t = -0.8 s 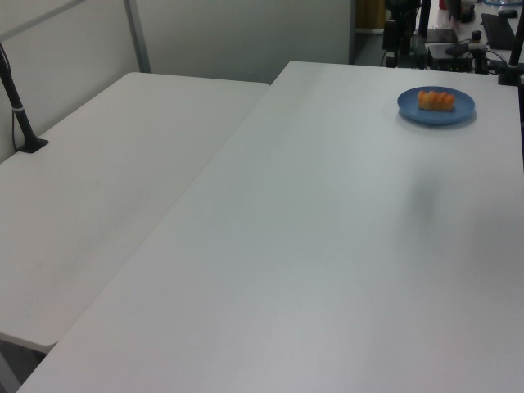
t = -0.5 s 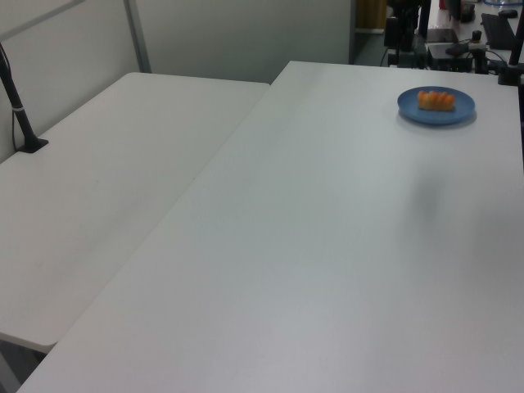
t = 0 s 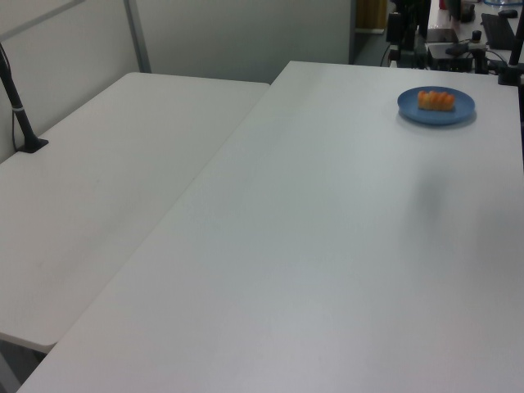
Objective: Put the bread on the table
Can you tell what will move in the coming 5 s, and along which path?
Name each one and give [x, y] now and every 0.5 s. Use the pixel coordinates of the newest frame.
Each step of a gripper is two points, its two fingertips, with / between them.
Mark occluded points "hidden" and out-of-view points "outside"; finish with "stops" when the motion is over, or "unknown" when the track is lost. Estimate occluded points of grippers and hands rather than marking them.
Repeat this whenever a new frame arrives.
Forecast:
golden bread loaf: [436, 101] [436, 101] [436, 101] [436, 101] [436, 101] [436, 101] [437, 100] [438, 92] [436, 77] [422, 61] [407, 80]
gripper: [408, 48]/[395, 60] [410, 45]/[397, 57] [428, 38]/[421, 51] [438, 50]/[431, 65] [442, 73]/[435, 90] [444, 84]/[437, 102] [443, 97]/[439, 106] [441, 98]/[440, 101] [444, 78]/[443, 80] [425, 64]/[425, 66] [411, 78]/[410, 80]

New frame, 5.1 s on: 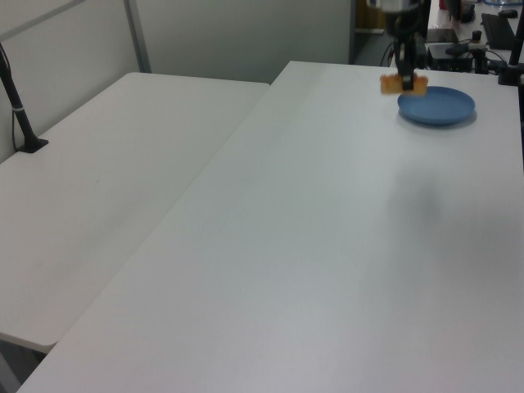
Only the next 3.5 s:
golden bread loaf: [404, 84] [405, 149] [411, 186] [415, 195] stops
gripper: [409, 88]/[408, 90] [411, 154]/[411, 157] [419, 196]/[419, 200] [421, 190]/[418, 209] [421, 189]/[417, 216] [420, 188]/[416, 214] [404, 149]/[395, 173] [396, 82]/[381, 99]

